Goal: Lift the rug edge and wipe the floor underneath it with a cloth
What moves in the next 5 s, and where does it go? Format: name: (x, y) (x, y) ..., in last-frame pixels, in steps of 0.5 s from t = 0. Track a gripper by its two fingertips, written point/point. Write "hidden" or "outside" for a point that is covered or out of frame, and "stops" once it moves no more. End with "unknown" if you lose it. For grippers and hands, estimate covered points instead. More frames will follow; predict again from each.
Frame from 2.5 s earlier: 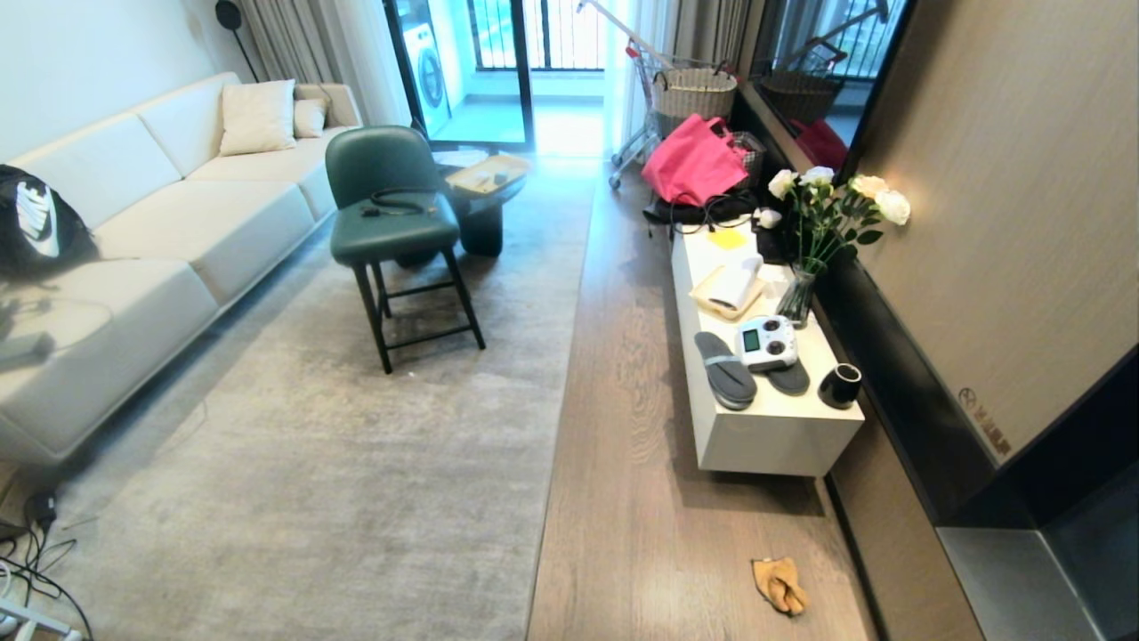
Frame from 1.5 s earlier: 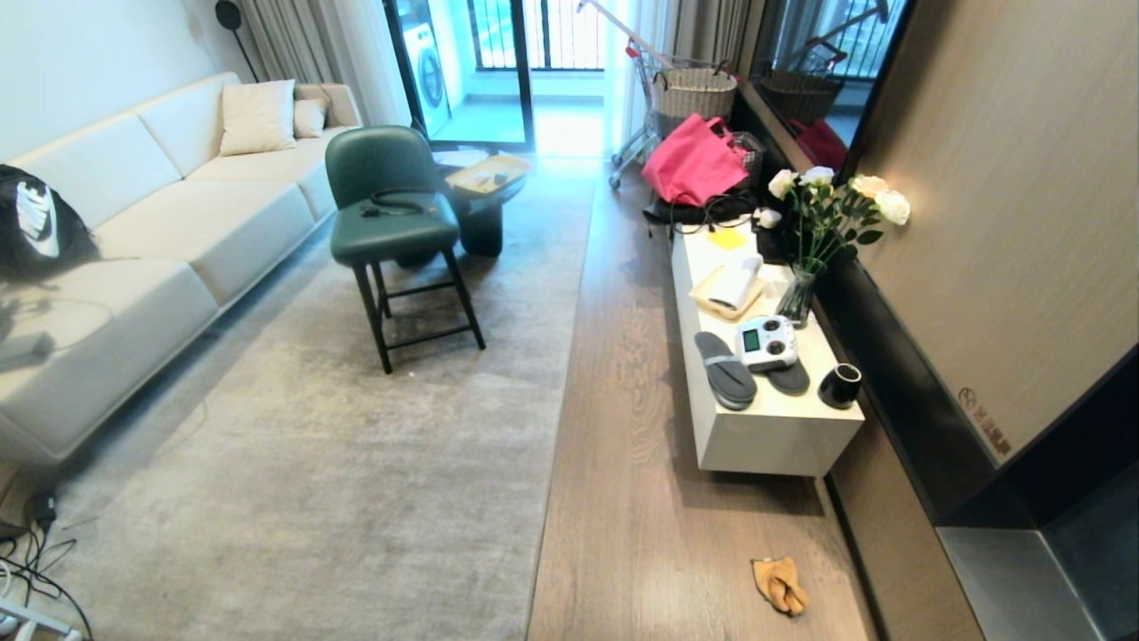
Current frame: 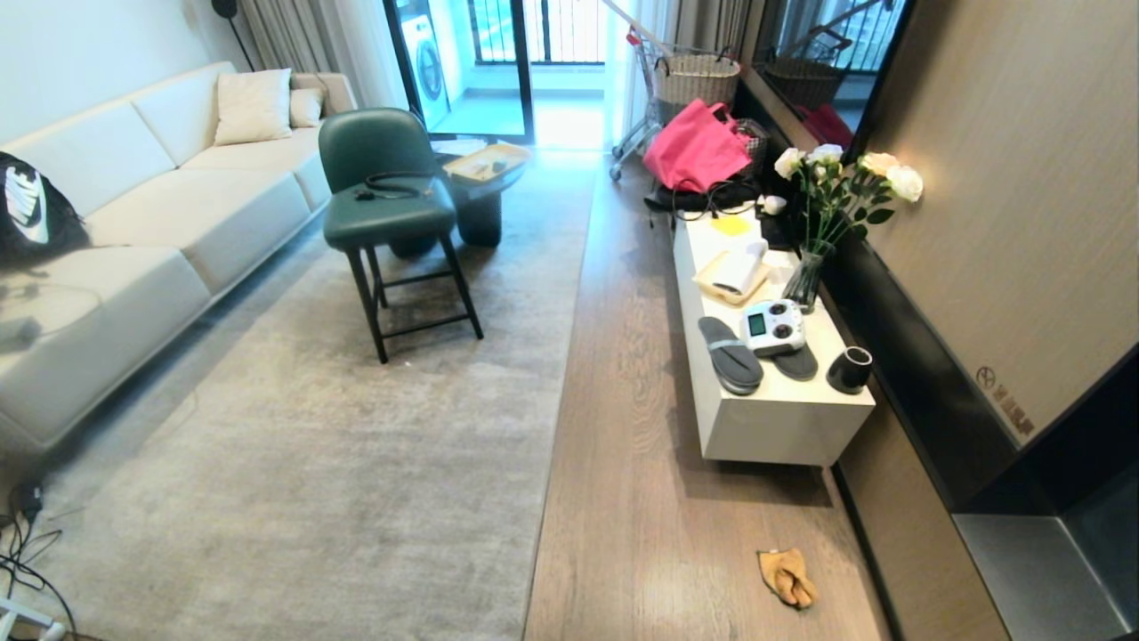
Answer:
orange cloth: (787, 577) (791, 571) (799, 560) (810, 548) (819, 537) (825, 531) (830, 527) (830, 525) (832, 519) (835, 502) (842, 476)

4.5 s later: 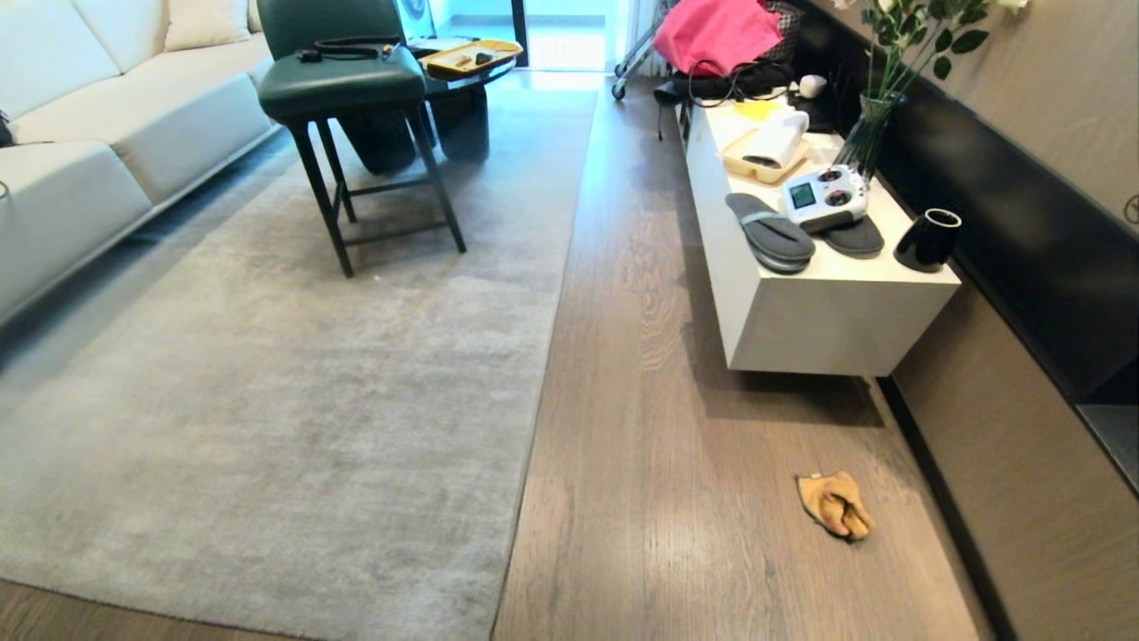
orange cloth: (835, 504) (841, 478) (848, 452) (860, 428) (872, 404) (892, 381) (913, 358) (935, 334) (969, 312) (1008, 289) (1048, 270)

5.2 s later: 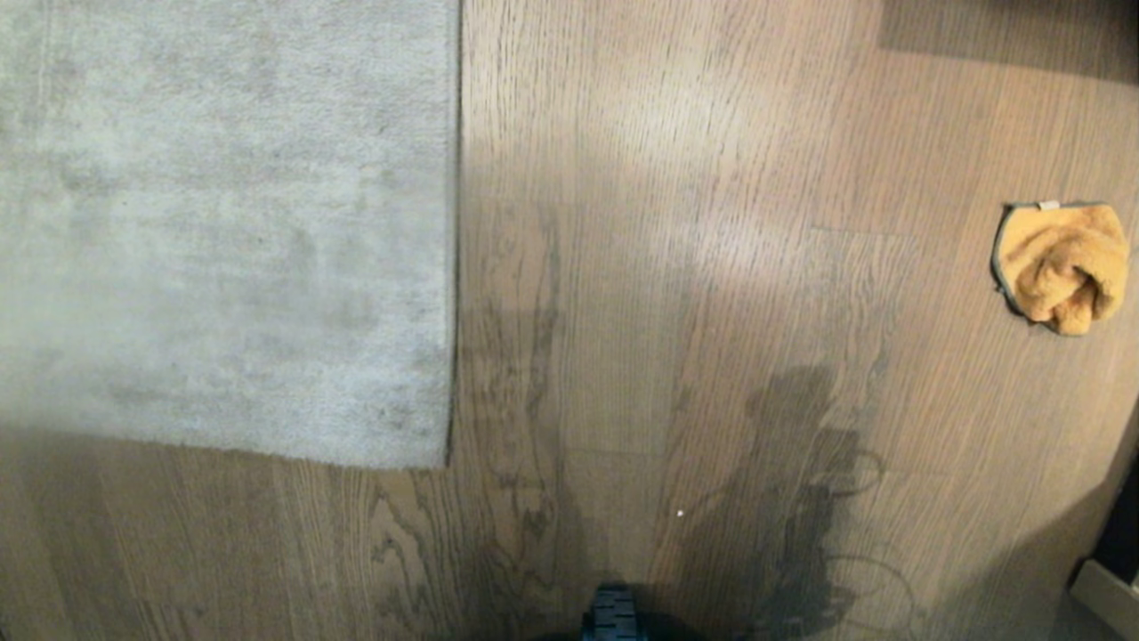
robot's right gripper: outside outside outside outside outside outside outside outside (1091, 555)/(1094, 555) (1054, 531)/(1057, 530) (1034, 500)/(1036, 500)

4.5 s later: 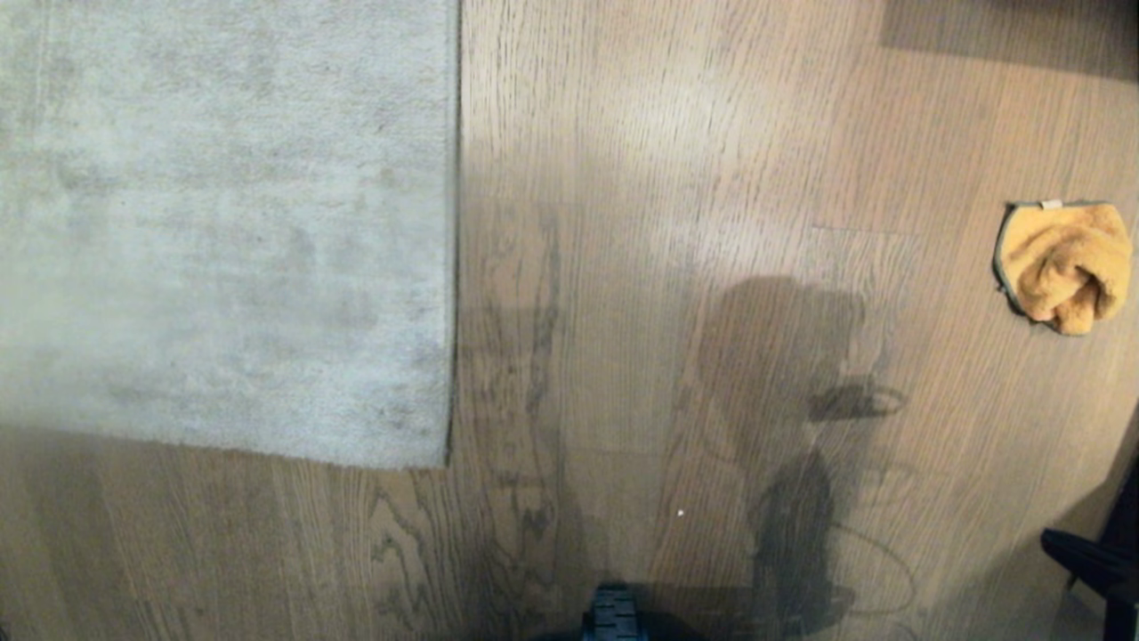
robot's right gripper: (1055, 532)/(1058, 531) (1035, 506)/(1038, 506) (1028, 467)/(1030, 467) (1090, 414)/(1093, 414) (1089, 342)/(1122, 345) (1090, 309)/outside (1082, 287)/outside (1075, 279)/outside (1070, 265)/outside (1065, 259)/outside (1060, 262)/outside

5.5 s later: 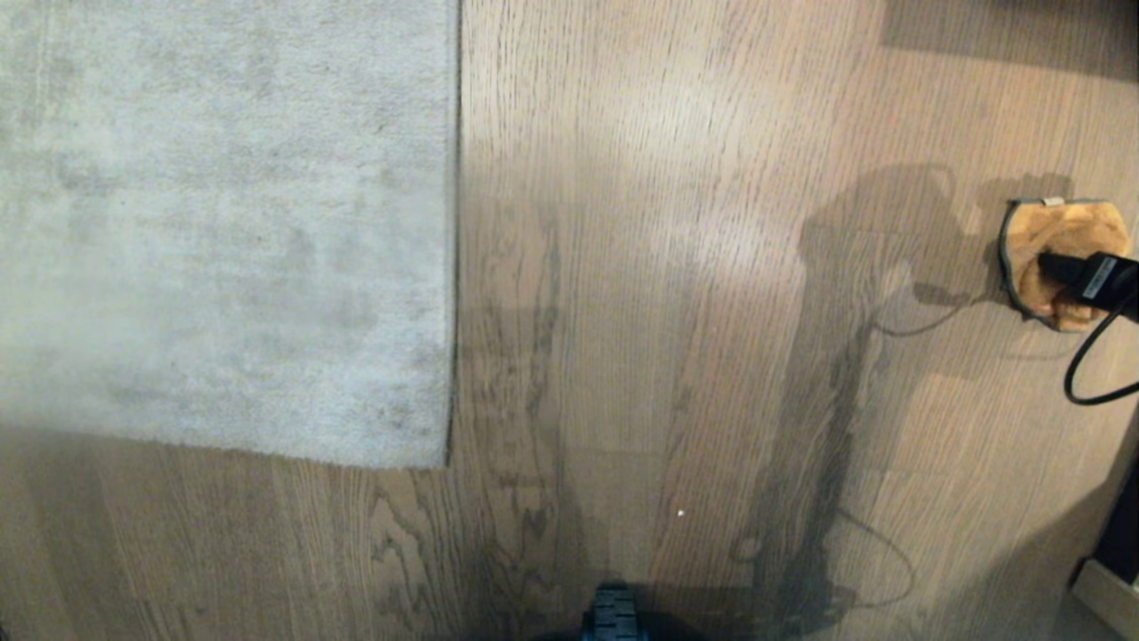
orange cloth: (1066, 262) (1066, 262) (1066, 262) (1068, 263) (1074, 269) (1080, 274) (1087, 253) (1054, 271) (1022, 297) (1051, 312) (1092, 367)
robot's right gripper: (1057, 262)/outside (1063, 255)/outside (1079, 263)/outside (1109, 274)/(1113, 275) (1120, 289)/(1125, 290) outside outside (1092, 278)/(1097, 279) (1063, 301)/(1068, 301) (1095, 309)/(1100, 310) outside

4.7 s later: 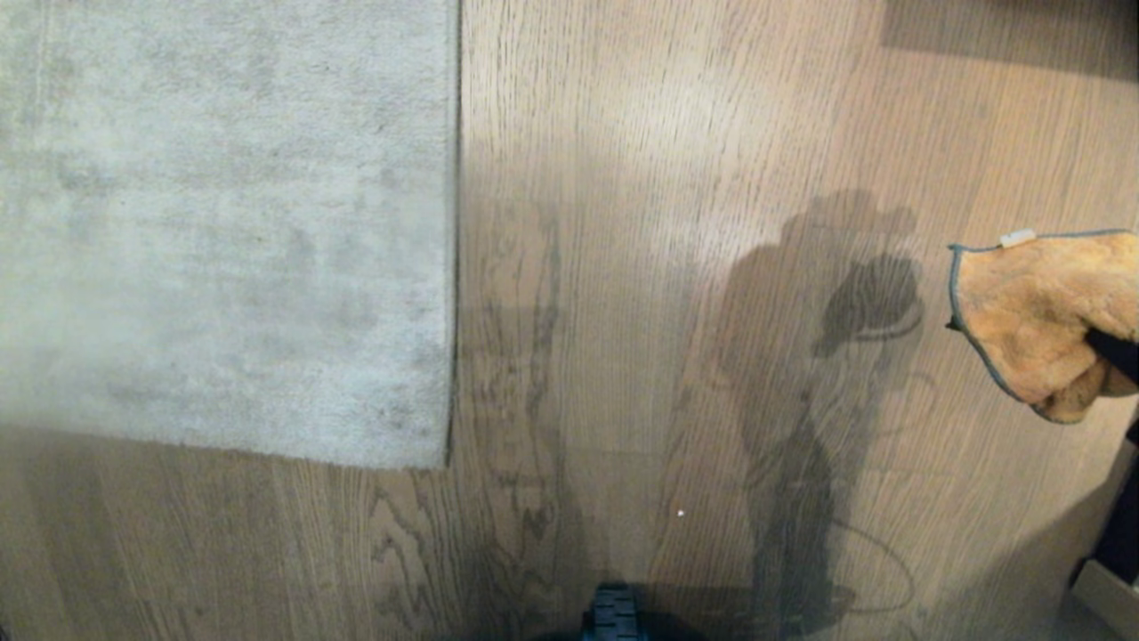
orange cloth: (1062, 317) (1107, 393) (1124, 444) (1128, 469) (1130, 481) (1107, 577) (1082, 602) stops
robot's right gripper: (1112, 325)/(1117, 325) outside outside outside outside outside outside stops

